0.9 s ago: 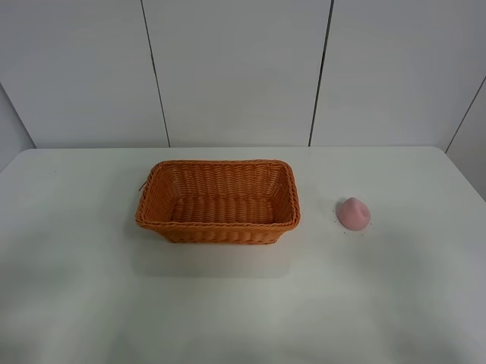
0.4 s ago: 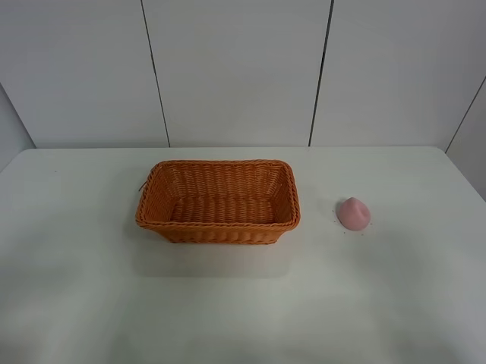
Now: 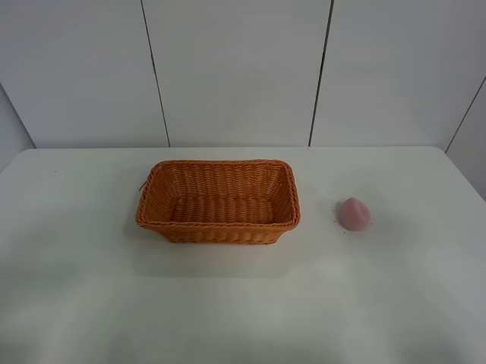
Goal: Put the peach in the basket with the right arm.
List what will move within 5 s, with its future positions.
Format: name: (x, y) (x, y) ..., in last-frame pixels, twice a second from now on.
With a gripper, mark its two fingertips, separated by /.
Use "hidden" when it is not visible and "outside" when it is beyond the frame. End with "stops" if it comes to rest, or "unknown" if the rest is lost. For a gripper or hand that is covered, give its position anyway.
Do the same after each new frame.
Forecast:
pink peach: (354, 214) (354, 214) (354, 214) (355, 214) (356, 214) (358, 214) (368, 178) (379, 141) (307, 144) (244, 171) (229, 196)
black robot gripper: outside (411, 187)/(479, 187) (361, 180)/(411, 180) (357, 191)/(397, 189) (354, 201)/(384, 197) (351, 212)/(370, 205) (361, 178)/(382, 169) (371, 142)/(394, 132) (299, 145)/(320, 134) (237, 171)/(254, 161) (211, 191)/(240, 180)

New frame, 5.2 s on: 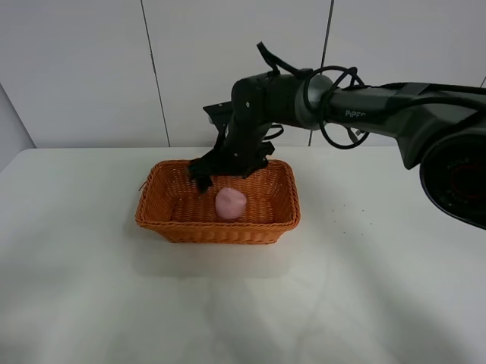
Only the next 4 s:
black robot gripper: (203, 192)/(245, 177) (240, 152)/(284, 142) (293, 123)/(339, 119) (358, 117)/(406, 118) (375, 132)/(429, 133) (434, 229)/(475, 230) outside outside outside

